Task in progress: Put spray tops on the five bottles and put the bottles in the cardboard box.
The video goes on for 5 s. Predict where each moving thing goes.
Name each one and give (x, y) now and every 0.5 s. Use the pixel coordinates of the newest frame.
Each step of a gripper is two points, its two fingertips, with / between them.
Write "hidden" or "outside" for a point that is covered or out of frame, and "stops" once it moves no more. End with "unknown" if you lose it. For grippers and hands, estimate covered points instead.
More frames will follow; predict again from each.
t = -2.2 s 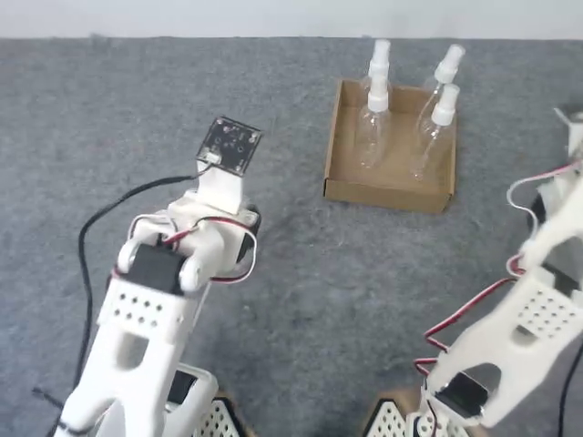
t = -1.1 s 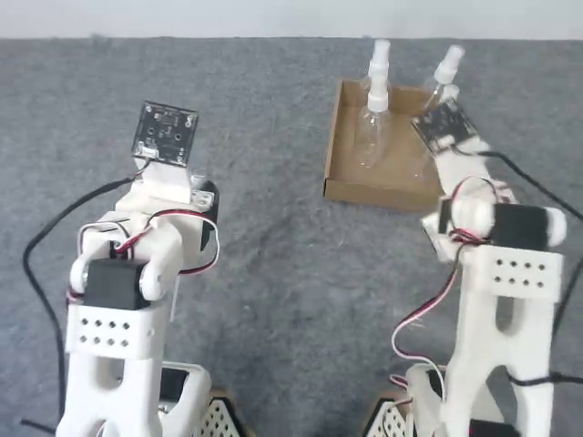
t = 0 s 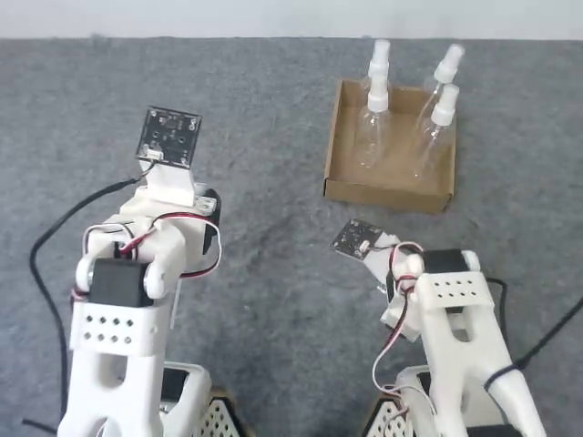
clear plastic bottle: (410, 299) hidden hidden hidden hidden hidden hidden (273, 255) (270, 252) (267, 249) (267, 248)
white spray top: (183, 254) (183, 254) (183, 254) (183, 254) (183, 254) (183, 224) (167, 156) (153, 115) (161, 115) (175, 126) (192, 143)
left gripper: (181, 212)/(200, 215) (182, 212)/(200, 215) (182, 212)/(200, 215) (182, 212)/(200, 215) (182, 212)/(200, 215) (179, 186)/(201, 188) (152, 125)/(183, 120) (129, 89)/(164, 75) (143, 85)/(171, 74) (166, 89)/(186, 85) (181, 109)/(203, 104)
right gripper: (410, 320)/(426, 290) (473, 299)/(504, 294) (517, 268)/(554, 280) (516, 259)/(553, 270) (511, 256)/(547, 267) (498, 226)/(536, 234) (380, 215)/(418, 201) (262, 252)/(299, 220) (237, 256)/(272, 222) (235, 248)/(267, 215) (235, 245)/(268, 213)

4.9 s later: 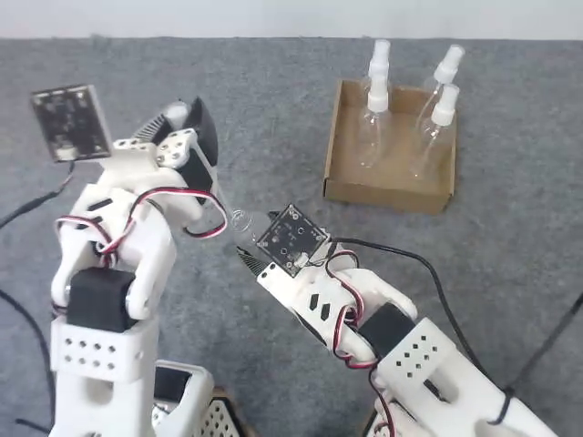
clear plastic bottle: (267, 249) (265, 244) (265, 244) (266, 247) (284, 234) (324, 186) (320, 176) (306, 174) (292, 173) (300, 180) (376, 140)
white spray top: (187, 137) (230, 182) (234, 198) (239, 206) (261, 190) (305, 132) (301, 119) (284, 117) (267, 116) (287, 135) (380, 93)
left gripper: (177, 101)/(198, 96) (211, 161)/(240, 153) (206, 156)/(239, 155) (187, 150)/(231, 149) (194, 167)/(236, 166) (182, 181)/(224, 179) (196, 187)/(242, 194) (217, 190)/(268, 208) (238, 194)/(294, 223) (243, 195)/(301, 227) (242, 198)/(300, 220)
right gripper: (236, 246)/(268, 213) (231, 241)/(267, 210) (231, 239)/(267, 208) (233, 241)/(268, 212) (251, 224)/(289, 199) (289, 171)/(334, 151) (286, 161)/(332, 142) (271, 163)/(318, 143) (257, 164)/(304, 143) (267, 176)/(315, 151) (351, 125)/(401, 119)

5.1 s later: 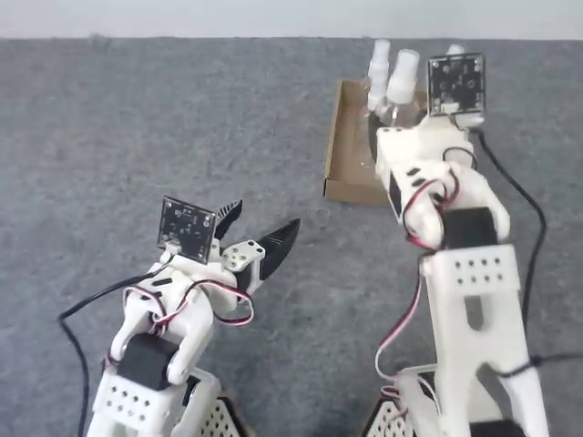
clear plastic bottle: (394, 129) (394, 137) (388, 149) (384, 157) (383, 160) (385, 161) (389, 163) (392, 166) stops
white spray top: (402, 81) (402, 95) (395, 110) (390, 121) (390, 124) (394, 126) (398, 130) (401, 136) stops
left gripper: (242, 199)/(300, 218) (220, 190)/(234, 192) (220, 189)/(226, 190) (219, 189)/(226, 190) (219, 188)/(225, 190) (218, 188)/(225, 190) (218, 188)/(224, 190) (219, 188)/(225, 190) (212, 189)/(219, 190) (209, 193)/(216, 193) (221, 215)/(227, 216)
right gripper: (372, 111)/(422, 110) (373, 117)/(418, 117) (369, 129)/(411, 128) (365, 141)/(407, 138) (365, 145)/(407, 141) (369, 147)/(411, 143) (372, 150)/(417, 145) (373, 151)/(420, 146) (383, 186)/(429, 181) (397, 231)/(437, 226) (415, 255)/(440, 252)

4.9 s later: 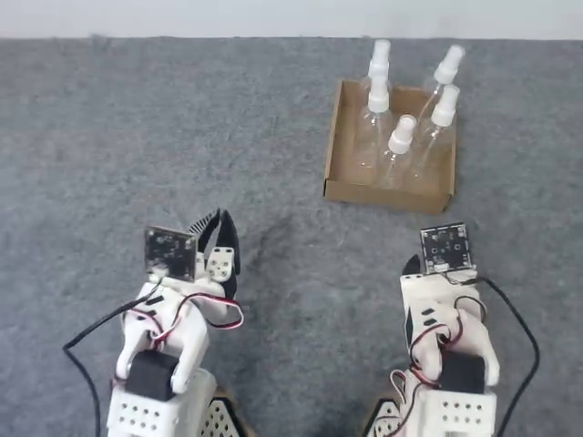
left gripper: (220, 208)/(225, 209) (223, 248)/(229, 249) (220, 277)/(227, 278) stops
right gripper: (416, 254)/(443, 251) (412, 261)/(434, 258) (410, 278)/(427, 275) (408, 297)/(420, 295) stops

